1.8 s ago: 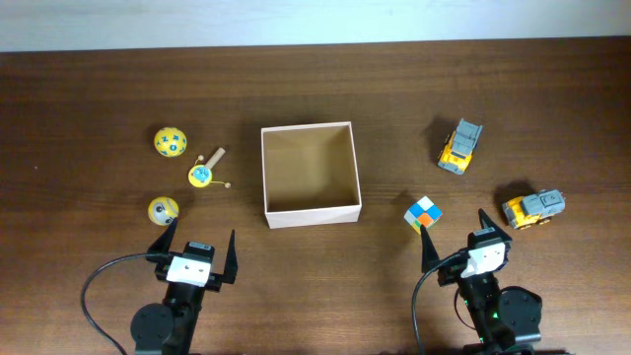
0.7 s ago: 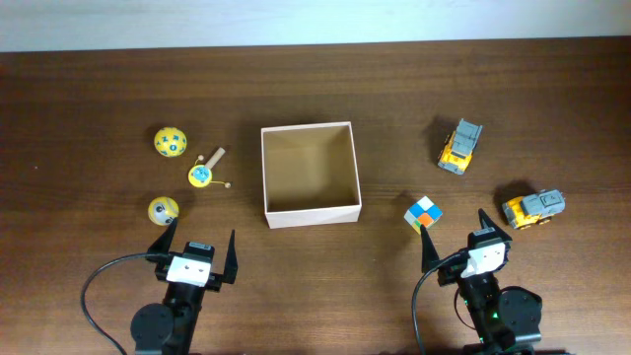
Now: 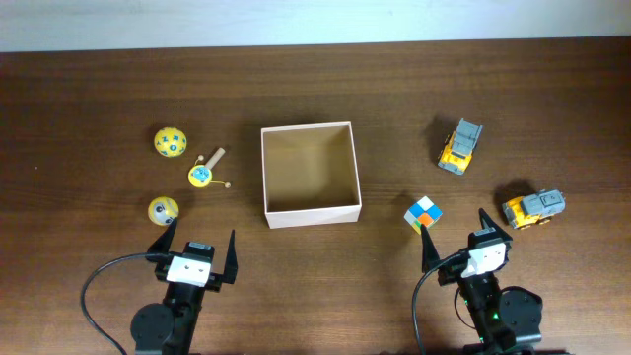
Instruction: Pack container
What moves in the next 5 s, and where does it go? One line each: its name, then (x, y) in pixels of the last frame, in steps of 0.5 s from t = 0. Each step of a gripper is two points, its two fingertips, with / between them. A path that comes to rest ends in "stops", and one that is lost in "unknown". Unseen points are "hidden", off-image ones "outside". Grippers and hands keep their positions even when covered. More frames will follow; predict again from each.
robot's right gripper: (424, 226)/(475, 212) (433, 217)/(486, 206) (436, 167)/(491, 159) (405, 137)/(452, 135) (432, 135)/(477, 154) (436, 133)/(478, 152) (452, 129)/(494, 147) (446, 135)/(486, 149) (444, 141)/(474, 151) (446, 143)/(470, 153) (449, 146)/(470, 155)

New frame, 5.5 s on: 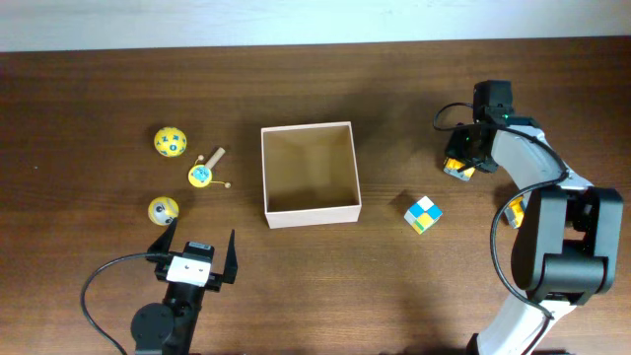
yellow and grey toy dump truck: (465, 153) (470, 148) (472, 141) (460, 121) (383, 132) (306, 142) (287, 148) (284, 152) (283, 156) (282, 162) (282, 166)
robot's right gripper: (457, 151)/(475, 159) (459, 153)/(477, 161) (465, 139)/(484, 146) (445, 113)/(464, 120) (380, 101)/(396, 105) (294, 137)/(311, 134) (273, 148)/(295, 142) (278, 145)/(299, 142) (274, 150)/(295, 148) (272, 156)/(292, 155) (265, 155)/(294, 153)

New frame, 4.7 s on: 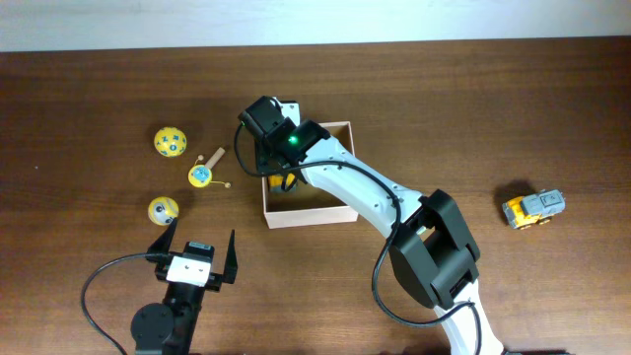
robot's right gripper: (266, 155)/(294, 154) (266, 155)/(295, 153) (283, 134)/(315, 132) (443, 97)/(478, 112) (529, 131)/(560, 154) (518, 177)/(544, 203) (533, 202)/(549, 232) (541, 184)/(553, 216) (533, 189)/(544, 221) (538, 190)/(545, 223) (531, 200)/(537, 229)

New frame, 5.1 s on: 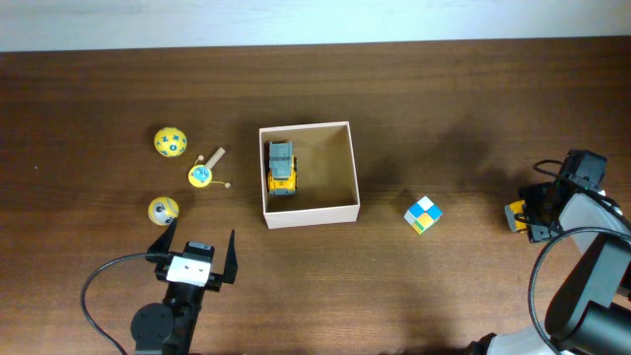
yellow and grey toy tanker truck: (535, 212) (533, 214) (516, 219) (493, 215) (474, 202) (469, 196) (474, 167) (408, 147) (339, 135) (322, 151) (325, 155)
robot's right gripper: (531, 200)/(538, 229) (529, 206)/(536, 230) (513, 214)/(527, 237) (464, 207)/(488, 220) (452, 197)/(478, 204) (453, 198)/(476, 205) (455, 164)/(478, 171) (412, 117)/(436, 118) (314, 142)/(339, 134) (306, 154)/(332, 151) (311, 157)/(335, 155)

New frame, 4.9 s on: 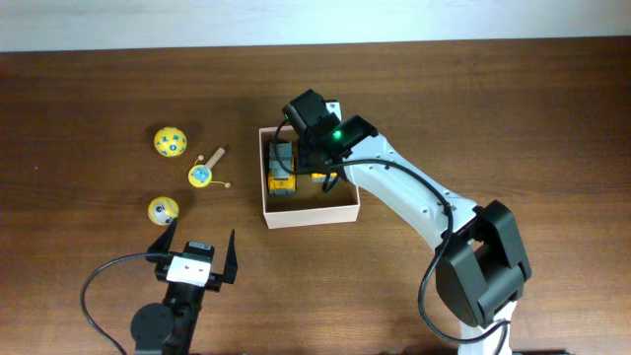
yellow and grey toy tanker truck: (324, 156) (333, 151) (333, 154) (332, 157) (331, 160) (331, 160) (331, 160) (331, 160) (331, 160) (336, 161) (338, 162)
robot's right gripper: (310, 157)/(334, 156) (322, 150)/(346, 149) (321, 156)/(345, 155) (317, 155)/(348, 154) (306, 157)/(336, 153) (303, 154)/(307, 153) (302, 158)/(303, 158) (306, 160)/(307, 160) (314, 152)/(316, 152) (320, 151)/(322, 150) (316, 160)/(317, 159)

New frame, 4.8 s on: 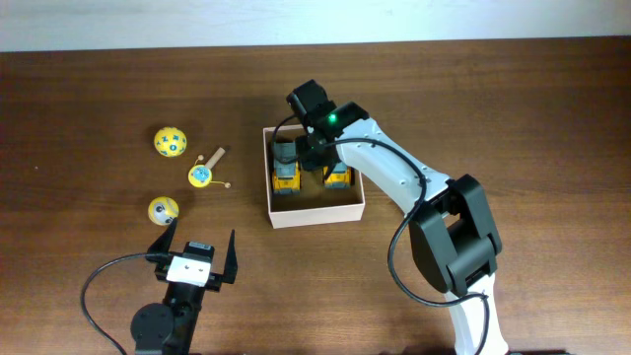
robot's right gripper: (318, 156)/(320, 156) (317, 162)/(319, 161) (323, 162)/(325, 161) (329, 159)/(331, 158) (316, 143)/(327, 139) (364, 125)/(397, 123) (416, 129)/(457, 132) (424, 183)/(463, 200) (415, 194)/(444, 222) (422, 197)/(444, 226) (412, 196)/(435, 221)

